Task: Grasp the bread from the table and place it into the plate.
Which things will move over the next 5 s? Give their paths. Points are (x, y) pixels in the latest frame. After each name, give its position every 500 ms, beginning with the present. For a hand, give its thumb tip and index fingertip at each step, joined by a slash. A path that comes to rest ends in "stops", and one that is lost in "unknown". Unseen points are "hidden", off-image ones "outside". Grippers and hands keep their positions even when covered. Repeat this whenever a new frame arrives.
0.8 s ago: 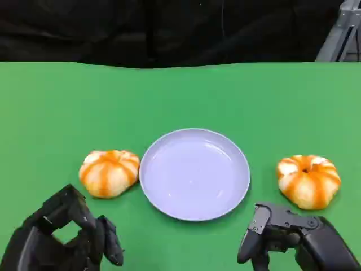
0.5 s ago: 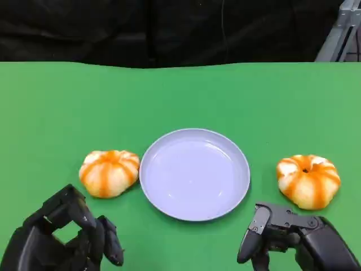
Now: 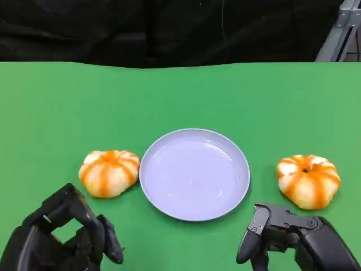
orange-striped bread roll: (109, 173) (109, 173) (109, 173) (109, 173) (109, 173) (110, 173) (110, 169) (110, 166) (109, 166) (107, 169) (100, 179)
left robot hand: (93, 268)/(119, 262) (125, 212)/(110, 173) (125, 199)/(108, 133) (119, 194)/(112, 123) (111, 196)/(115, 144) (107, 195)/(119, 161) (111, 192)/(120, 158) (112, 190)/(117, 152) (107, 189)/(115, 154) (108, 193)/(118, 161) (105, 204)/(111, 174)
right robot hand: (261, 270)/(240, 261) (258, 270)/(236, 260) (258, 270)/(236, 261) (258, 270)/(237, 262) (258, 270)/(237, 264) (257, 270)/(236, 266) (257, 270)/(236, 269) (257, 270)/(237, 270) (258, 270)/(238, 270) (259, 270)/(239, 270) (260, 270)/(241, 270)

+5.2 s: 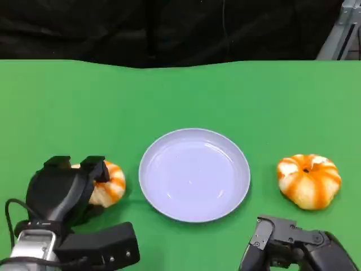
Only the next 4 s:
orange-striped bread roll: (96, 183) (103, 158) (168, 141) (194, 170) (192, 189) (189, 191) stops
left robot hand: (102, 209)/(105, 180) (109, 184)/(112, 153) (169, 169)/(175, 136) (179, 185)/(204, 152) (179, 198)/(203, 156) (183, 191)/(187, 127) (153, 194)/(159, 152) (106, 236)/(129, 229) (109, 247)/(128, 241)
right robot hand: (261, 270)/(241, 270) (254, 270)/(235, 270) (256, 270)/(236, 270) (253, 270)/(233, 270) (251, 270)/(231, 270) (251, 270)/(230, 270) (251, 270)/(230, 270) (255, 270)/(235, 267) (265, 270)/(245, 257)

